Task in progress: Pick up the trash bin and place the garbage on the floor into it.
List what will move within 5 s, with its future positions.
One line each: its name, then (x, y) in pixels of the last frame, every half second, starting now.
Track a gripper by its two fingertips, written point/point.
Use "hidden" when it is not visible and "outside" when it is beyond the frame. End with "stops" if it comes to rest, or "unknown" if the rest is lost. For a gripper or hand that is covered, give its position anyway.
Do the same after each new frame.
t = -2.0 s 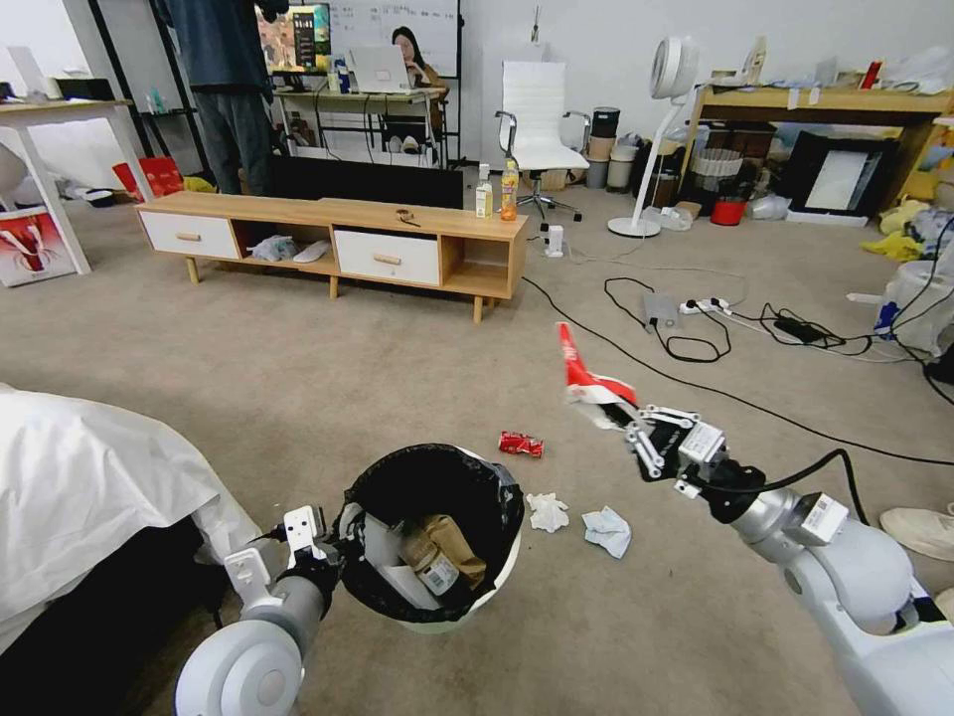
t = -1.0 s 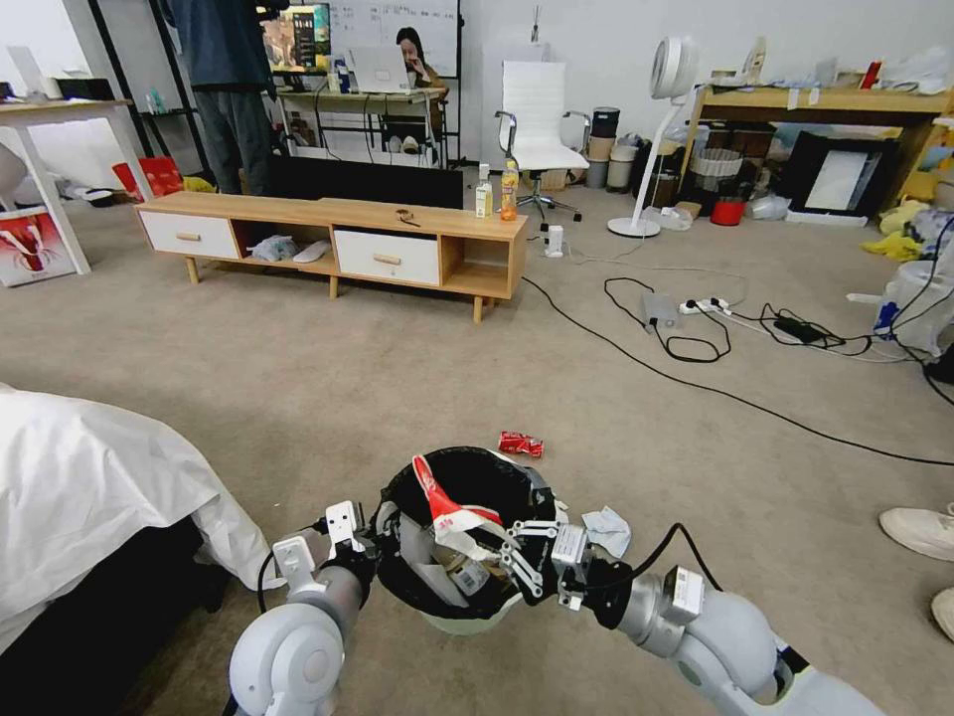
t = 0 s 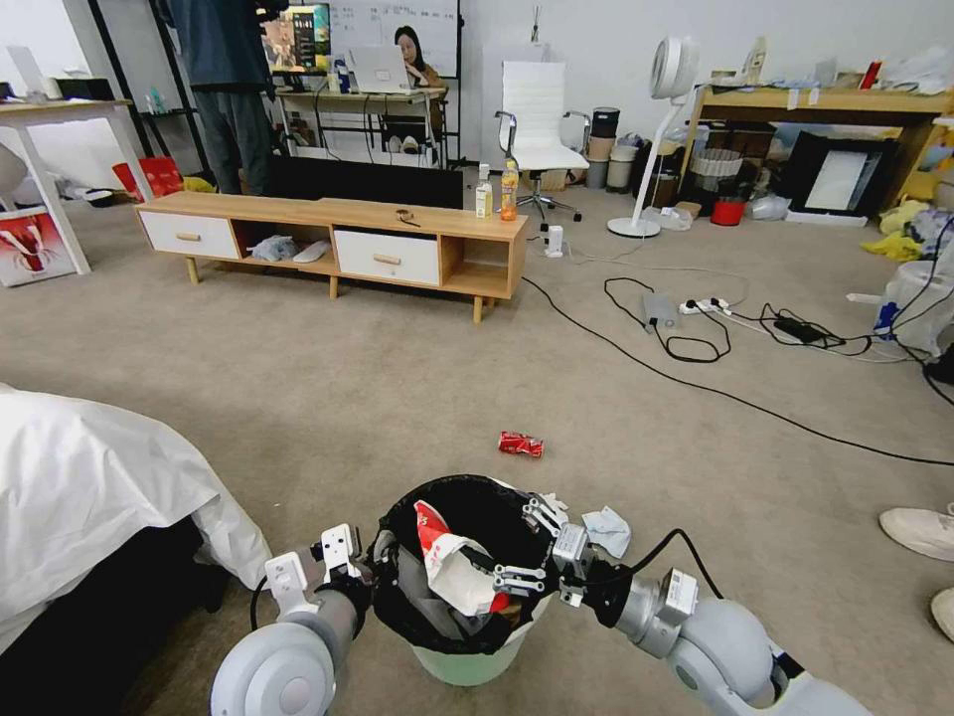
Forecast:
trash bin with black liner: (464, 577) (462, 577) (460, 578) (454, 575) (435, 555) (416, 535) (399, 516) (394, 506) stops
red and white paper wrapper: (458, 564) (473, 573) (481, 585) (473, 592) (454, 572) (435, 551) (418, 531) (415, 521) stops
pale blue crumpled tissue: (607, 531) (607, 531) (607, 531) (607, 531) (607, 531) (607, 531) (607, 531) (607, 533) (611, 551) (617, 572) (616, 570)
white crumpled tissue: (547, 512) (547, 512) (547, 512) (547, 512) (547, 512) (547, 512) (547, 512) (547, 513) (549, 530) (552, 549) (552, 547)
robot's left gripper: (390, 549)/(395, 547) (386, 551)/(390, 549) (384, 551)/(389, 549) (384, 553)/(388, 552) (386, 554)/(390, 552) (359, 531)/(364, 529) (323, 501)/(327, 499) (318, 488)/(323, 486) stops
robot's right gripper: (486, 498)/(459, 548) (512, 466)/(472, 535) (538, 509)/(492, 545) (545, 522)/(496, 550) (540, 514)/(491, 543) (623, 371)/(560, 405) (715, 445)/(644, 452) (707, 512)/(642, 520) (703, 506)/(639, 513) (704, 501)/(640, 508) (700, 511)/(638, 517)

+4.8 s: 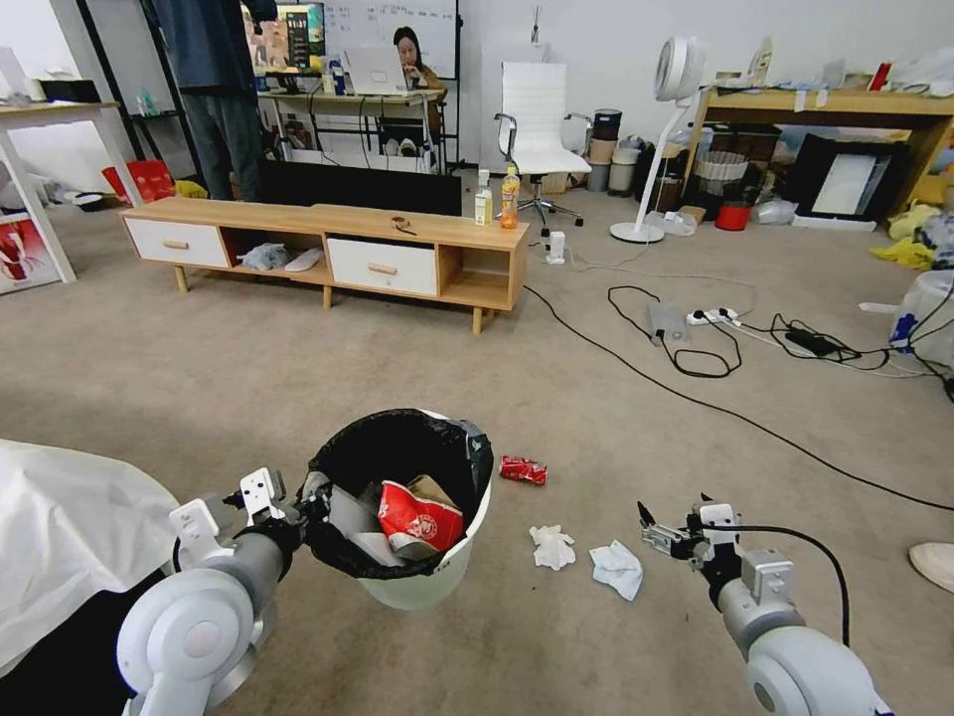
trash bin with black liner: (400, 507) (402, 509) (404, 510) (405, 513) (406, 517) (407, 520) stops
red and white paper wrapper: (420, 521) (422, 523) (424, 525) (426, 528) (427, 531) (428, 533) stops
pale blue crumpled tissue: (616, 570) (616, 570) (616, 570) (616, 570) (616, 570) (615, 570) (615, 569) (614, 568) (610, 563) (617, 548) (637, 485)
robot's left gripper: (324, 489)/(328, 487) (325, 488)/(329, 486) (328, 492)/(333, 490) (329, 496)/(333, 494) (331, 498)/(335, 496) (333, 501)/(337, 499) stops
robot's right gripper: (704, 500)/(640, 508) (693, 514)/(634, 518) (678, 546)/(625, 547) (658, 552)/(609, 547) (661, 575)/(613, 570) (646, 570)/(600, 566) (651, 569)/(605, 567) (641, 575)/(613, 575) (620, 577)/(620, 577) (619, 571)/(619, 571) (667, 508)/(666, 508)

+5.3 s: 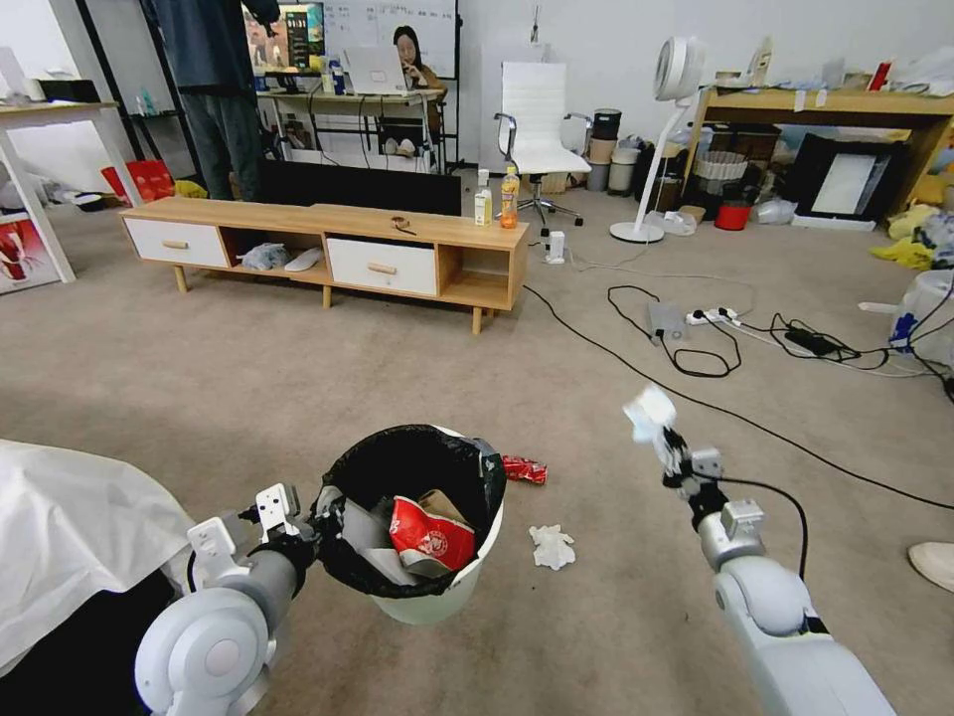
trash bin with black liner: (411, 522) (419, 525) (423, 526) (422, 524) (422, 522) (424, 524) (424, 524) (414, 507) (406, 496) stops
red and white paper wrapper: (431, 537) (437, 538) (441, 540) (441, 538) (441, 536) (443, 538) (443, 538) (433, 522) (424, 511) stops
pale blue crumpled tissue: (650, 415) (526, 370) (434, 387) (419, 438) (424, 465) (434, 510) (439, 531) (430, 517) (422, 506) stops
white crumpled tissue: (552, 547) (552, 547) (552, 547) (552, 547) (552, 547) (552, 547) (552, 547) (552, 547) (552, 547) (552, 549) (557, 579)
robot's left gripper: (337, 503)/(341, 501) (342, 504)/(347, 502) (350, 504)/(354, 503) (350, 502)/(354, 500) (350, 500)/(354, 498) (352, 500)/(357, 499) (353, 503)/(358, 501) (336, 487)/(340, 485) (331, 479)/(335, 477) stops
robot's right gripper: (669, 436)/(669, 436) (555, 370)/(555, 371) (459, 391)/(459, 391) (443, 451)/(443, 451) (458, 470)/(456, 472) (471, 462)/(444, 487) (484, 459)/(437, 499) (586, 348)/(524, 373) (690, 400)/(620, 403) (673, 402)/(605, 407) (672, 396)/(604, 402)

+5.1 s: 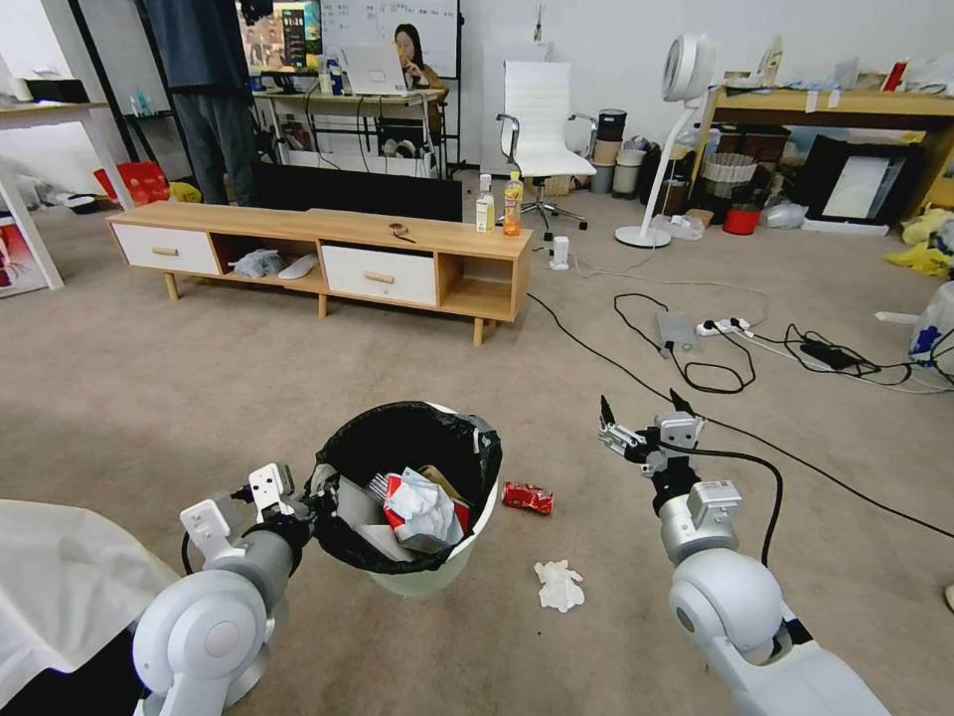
white crumpled tissue: (559, 586) (558, 580) (558, 582) (559, 592) (563, 616) stops
robot's right gripper: (672, 396)/(604, 401) (671, 396)/(602, 401) (675, 397)/(606, 402) (670, 397)/(601, 402) (671, 397)/(602, 402) (673, 401)/(605, 406) (638, 533)/(578, 542) (622, 600)/(568, 612) (622, 607)/(573, 617) (597, 606)/(550, 615) (587, 612)/(541, 621)

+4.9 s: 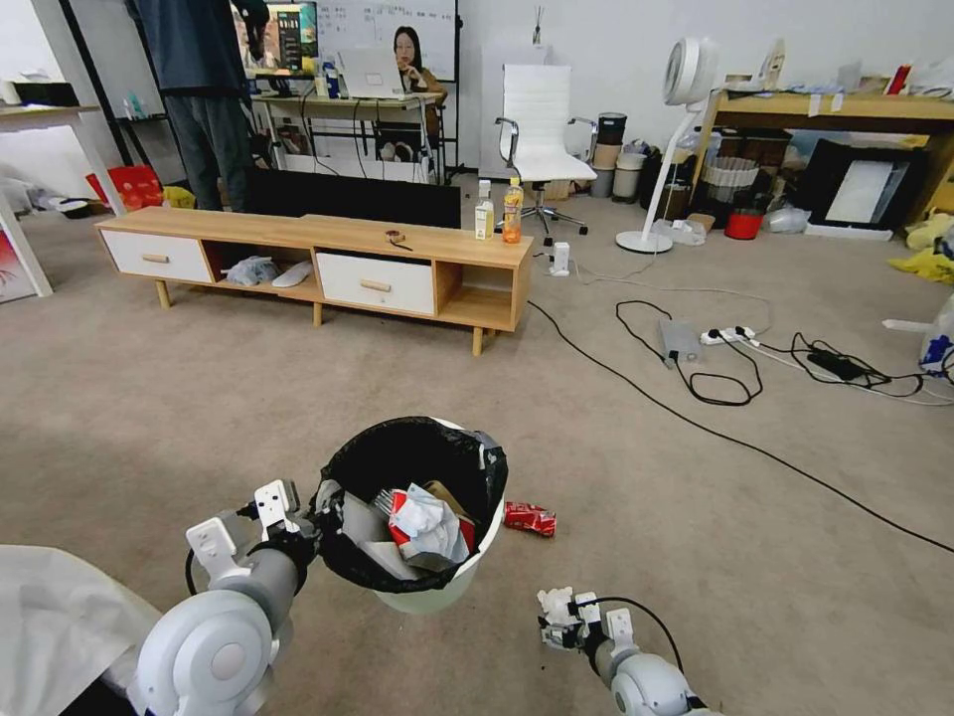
trash bin with black liner: (413, 513) (413, 514) (413, 515) (413, 515) (412, 516) (413, 520) (417, 524) (421, 527) stops
red and white paper wrapper: (431, 528) (431, 529) (431, 530) (432, 530) (431, 531) (431, 535) (434, 539) (438, 542) stops
pale blue crumpled tissue: (428, 524) (428, 525) (428, 526) (429, 526) (428, 527) (428, 531) (431, 535) (435, 539) stops
white crumpled tissue: (563, 616) (562, 614) (562, 607) (567, 583) (582, 524) (576, 448) (522, 428) (468, 407) (425, 430) (425, 454) (444, 479)
robot's left gripper: (336, 497)/(340, 495) (335, 499)/(339, 497) (336, 498)/(340, 496) (336, 497)/(340, 495) (339, 497)/(343, 495) (337, 503)/(341, 501) (341, 508)/(346, 506) (345, 509)/(349, 507) stops
robot's right gripper: (586, 612)/(541, 621) (591, 608)/(546, 617) (578, 615)/(557, 618) (564, 613)/(563, 613) (582, 534)/(581, 534) (600, 420)/(599, 420) (533, 376)/(533, 376) (477, 396)/(477, 396) (425, 439)/(425, 439) (422, 468)/(421, 469) (459, 476)/(430, 494)

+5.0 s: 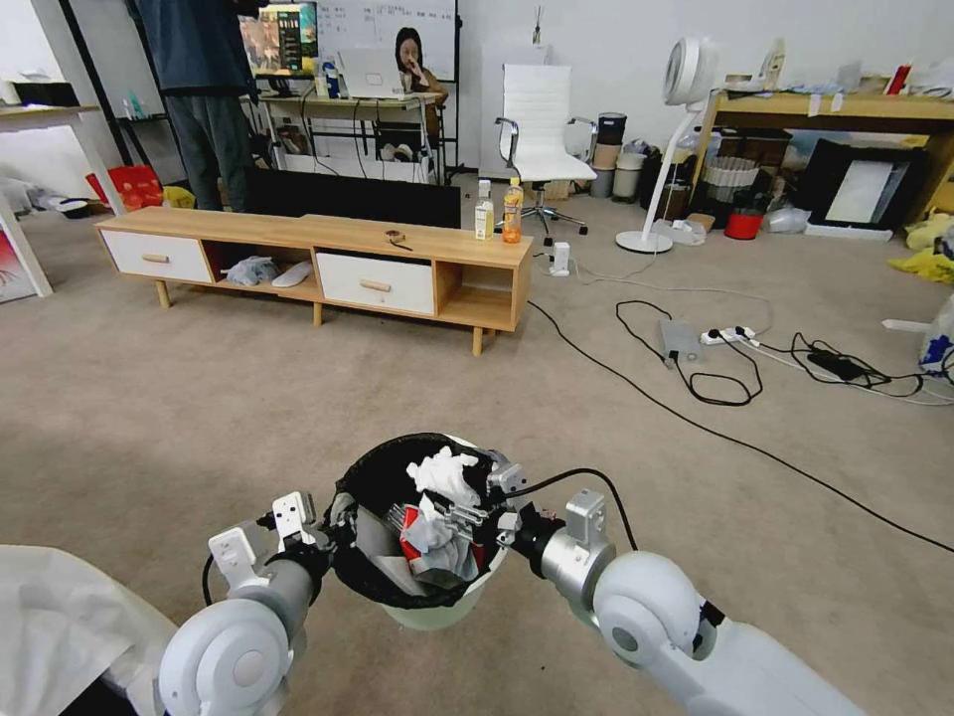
trash bin with black liner: (423, 530) (423, 530) (422, 531) (414, 517) stops
red and white paper wrapper: (441, 544) (441, 544) (440, 546) (430, 532) (424, 523) (424, 523) (426, 524) (426, 524) (425, 524) stops
pale blue crumpled tissue: (438, 540) (440, 541) (437, 543) (427, 527) stops
white crumpled tissue: (444, 479) (456, 498) (456, 498) (451, 489) stops
robot's left gripper: (349, 509)/(353, 507) (349, 510)/(354, 508) (348, 512)/(352, 510) (339, 502)/(343, 500) (328, 490)/(332, 487) (328, 490)/(332, 488) (330, 493)/(335, 491) (331, 493)/(335, 491) (329, 492)/(333, 490) (328, 495)/(332, 493) (327, 502)/(332, 500)
robot's right gripper: (459, 476)/(430, 494) (473, 489)/(421, 518) (467, 497)/(412, 523) (560, 366)/(497, 390) (665, 372)/(596, 378) (655, 376)/(585, 382) (653, 375)/(584, 380) (653, 376)/(584, 381) (620, 445)/(563, 463) (587, 513)/(554, 553) (585, 551)/(560, 595)

